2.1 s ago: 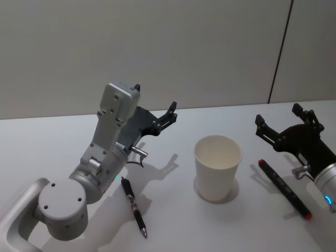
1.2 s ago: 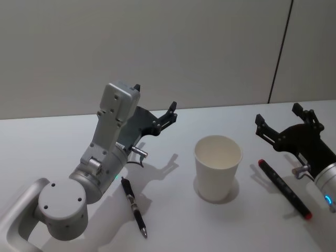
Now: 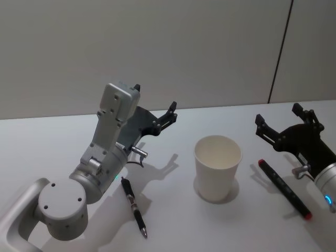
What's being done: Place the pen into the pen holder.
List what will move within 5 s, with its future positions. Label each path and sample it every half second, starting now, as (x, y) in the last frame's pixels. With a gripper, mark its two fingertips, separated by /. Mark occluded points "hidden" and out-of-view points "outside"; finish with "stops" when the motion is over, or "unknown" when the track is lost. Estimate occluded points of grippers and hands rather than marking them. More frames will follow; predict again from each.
robot's right gripper: (258, 116)/(294, 105) (258, 116)/(294, 105) (251, 122)/(285, 109) (253, 132)/(286, 115) (272, 146)/(305, 128) (270, 155)/(303, 140) (261, 163)/(294, 149) (250, 170)/(282, 155) (249, 175)/(281, 160) (250, 177)/(282, 163) (252, 178)/(281, 165)

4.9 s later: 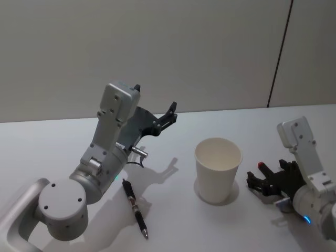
robot's right gripper: (251, 177)/(281, 165) (253, 177)/(280, 166) (254, 175)/(279, 165) (257, 175)/(278, 168) (256, 176)/(285, 167) (255, 177)/(285, 168) (256, 177)/(281, 169) (257, 176)/(279, 169) (259, 176)/(278, 170) (261, 175)/(277, 170) (263, 175)/(276, 171)

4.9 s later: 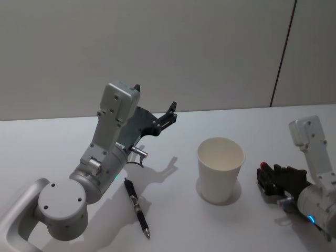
black marker with red ends: (287, 192) (286, 192) (286, 194) (286, 194) (285, 182) (282, 138) (280, 84) (282, 25) (278, 9) (262, 45) (242, 96)
robot's right gripper: (262, 175)/(276, 170) (264, 175)/(275, 172) (267, 177)/(274, 175) (267, 177)/(274, 175) (265, 164)/(272, 162) (260, 112)/(267, 110) (260, 53)/(268, 51) outside outside (241, 23)/(250, 19) (223, 74)/(231, 71)

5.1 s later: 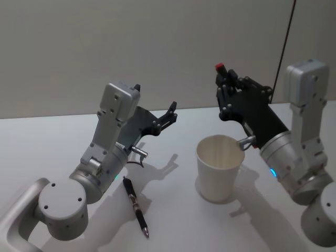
black marker with red ends: (237, 106) (228, 105) (218, 104) (216, 120) (215, 170) stops
robot's right gripper: (219, 76)/(227, 72) (208, 65)/(216, 62) (201, 74)/(210, 71) (196, 79)/(208, 74) (186, 82)/(215, 72) (183, 84)/(223, 69) (228, 74)/(269, 57) (291, 97)/(331, 78) (281, 106)/(319, 91) (259, 116)/(295, 105) (258, 116)/(294, 105)

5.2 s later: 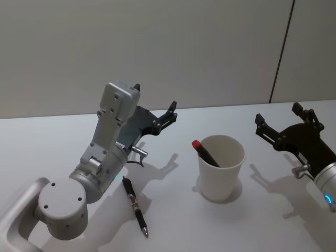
robot's left gripper: (139, 88)/(173, 106) (139, 88)/(173, 106) (139, 88)/(173, 106) (139, 88)/(173, 106) (139, 88)/(173, 106) (139, 88)/(173, 106) (139, 88)/(173, 106) (139, 88)/(173, 106) (139, 88)/(173, 106) (139, 88)/(173, 105) (132, 92)/(166, 107)

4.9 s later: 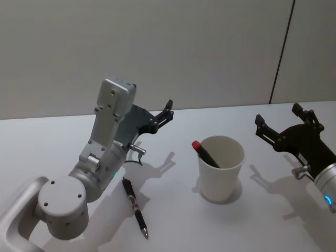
robot's left gripper: (135, 89)/(169, 104) (120, 112)/(155, 123) (109, 134)/(146, 143) (106, 141)/(143, 149) (112, 161)/(149, 169) (111, 178)/(148, 188) (105, 185)/(143, 194) (108, 189)/(146, 198) (114, 176)/(151, 190) (116, 176)/(152, 191) (116, 180)/(152, 194)

